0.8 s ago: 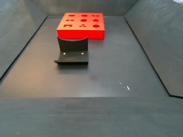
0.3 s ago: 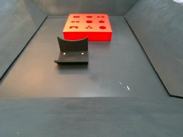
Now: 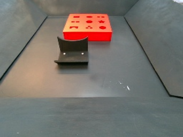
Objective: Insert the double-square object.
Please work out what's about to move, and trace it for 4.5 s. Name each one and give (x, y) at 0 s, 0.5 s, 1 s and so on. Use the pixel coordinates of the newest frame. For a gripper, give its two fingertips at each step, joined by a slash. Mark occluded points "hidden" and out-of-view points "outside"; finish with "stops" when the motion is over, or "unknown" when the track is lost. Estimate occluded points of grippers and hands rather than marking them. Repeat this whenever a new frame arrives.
red double-square peg: hidden (95, 1) (87, 1) (81, 3) (75, 4) (75, 8) (74, 10) (74, 11) (75, 12) (76, 17)
robot gripper: outside outside outside outside outside (70, 3)/(80, 3) (69, 6)/(79, 7) (69, 7)/(79, 8) (70, 8)/(80, 9) (72, 14)/(81, 15)

